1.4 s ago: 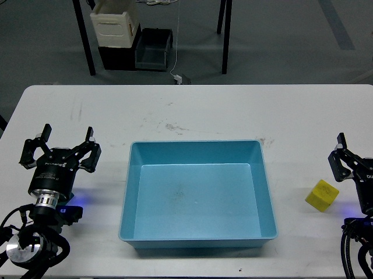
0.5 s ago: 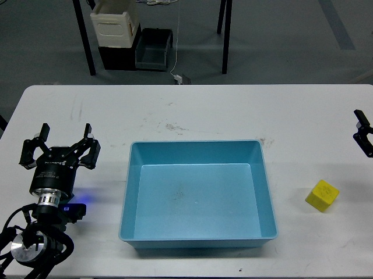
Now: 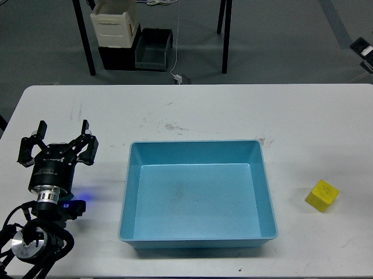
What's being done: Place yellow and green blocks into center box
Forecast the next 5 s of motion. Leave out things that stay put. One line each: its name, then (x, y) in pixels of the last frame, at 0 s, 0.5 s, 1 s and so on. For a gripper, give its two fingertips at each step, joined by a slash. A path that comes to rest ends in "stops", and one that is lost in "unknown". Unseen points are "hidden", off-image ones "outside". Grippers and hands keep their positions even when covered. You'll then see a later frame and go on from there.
yellow block: (322, 195) (322, 195) (322, 195) (322, 195) (321, 195) (324, 164) (275, 137) (227, 164) (203, 198) (199, 202) (199, 202)
left gripper: (43, 122)/(85, 121) (43, 123)/(85, 122) (43, 125)/(85, 123) (43, 126)/(85, 124) (42, 126)/(84, 124) (40, 127)/(82, 126) (38, 128)/(81, 127) (35, 127)/(78, 126) (32, 126)/(75, 125) (24, 121)/(65, 120) (4, 107)/(41, 106)
right gripper: (372, 53)/(356, 42) (356, 100)/(340, 104) (340, 146)/(324, 166) (333, 176)/(317, 204) (330, 184)/(314, 208) (329, 154)/(313, 174) (282, 125)/(266, 148) (232, 151)/(220, 175) (203, 182)/(197, 207) (192, 154)/(182, 183) (175, 94)/(156, 120)

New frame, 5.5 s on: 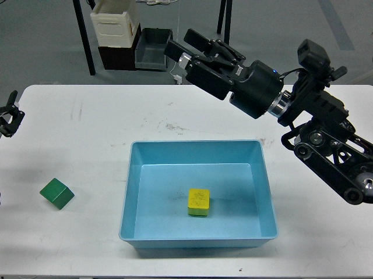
green block: (57, 194) (57, 194) (57, 194) (57, 194) (58, 194) (60, 194) (63, 197) (79, 151) (139, 136) (186, 165) (176, 184)
left gripper: (0, 84)/(15, 92) (35, 43)/(48, 70) (78, 122)/(57, 113) (60, 177)/(39, 157) (63, 198)/(42, 177) (75, 200)/(56, 182) (72, 203)/(57, 187) (87, 159)/(72, 141) (146, 147)/(131, 124) (193, 176)/(185, 153) (188, 195)/(179, 174)
right gripper: (189, 36)/(169, 49) (267, 46)/(275, 19) (317, 90)/(345, 64) (323, 107)/(351, 83) (325, 113)/(353, 89) (332, 110)/(360, 86) (335, 109)/(364, 85) (336, 109)/(365, 85) (338, 111)/(367, 87) stops

